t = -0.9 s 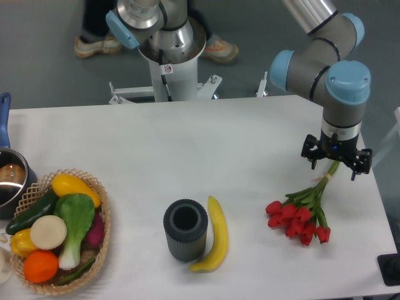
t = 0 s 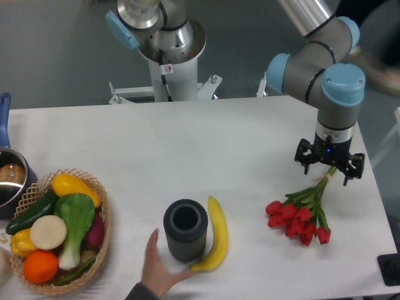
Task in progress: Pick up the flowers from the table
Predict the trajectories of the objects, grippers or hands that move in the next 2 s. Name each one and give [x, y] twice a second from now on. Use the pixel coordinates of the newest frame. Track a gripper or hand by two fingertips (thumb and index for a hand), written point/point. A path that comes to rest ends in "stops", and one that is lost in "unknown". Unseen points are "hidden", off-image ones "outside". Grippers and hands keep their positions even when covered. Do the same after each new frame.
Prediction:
dark grey ribbed vase: [186, 230] [152, 196] [135, 184] stops
human hand: [193, 272]/[156, 229] [171, 216]/[131, 200] [159, 243]/[126, 224] outside outside
gripper: [343, 182]/[307, 172] [331, 188]/[298, 174] [322, 198]/[291, 184] [314, 204]/[298, 196] [309, 195]/[309, 195]

